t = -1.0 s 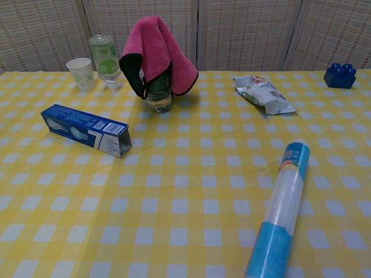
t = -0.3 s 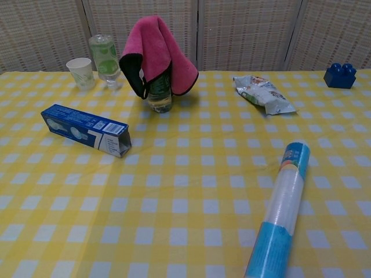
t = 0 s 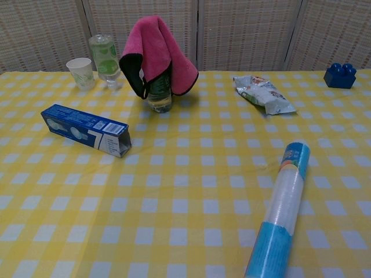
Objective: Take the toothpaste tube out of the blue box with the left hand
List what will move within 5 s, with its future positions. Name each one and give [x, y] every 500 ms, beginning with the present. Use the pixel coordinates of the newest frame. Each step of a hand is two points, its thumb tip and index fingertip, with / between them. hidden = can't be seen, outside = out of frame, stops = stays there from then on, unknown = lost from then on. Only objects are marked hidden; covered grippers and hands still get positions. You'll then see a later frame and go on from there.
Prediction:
blue toothpaste box: [86, 130] [86, 130] [86, 130] [86, 130] [86, 130] [86, 129] [69, 118] [37, 93] [8, 83] [5, 76] [42, 101]
white toothpaste tube: hidden hidden hidden hidden hidden hidden [77, 125] [70, 122] [65, 126] [67, 133] [67, 134]
left robot hand: outside outside [6, 113]/[46, 62] [36, 122]/[72, 90] [56, 124]/[83, 106] [58, 126]/[75, 111] [38, 111]/[54, 97] outside outside outside outside

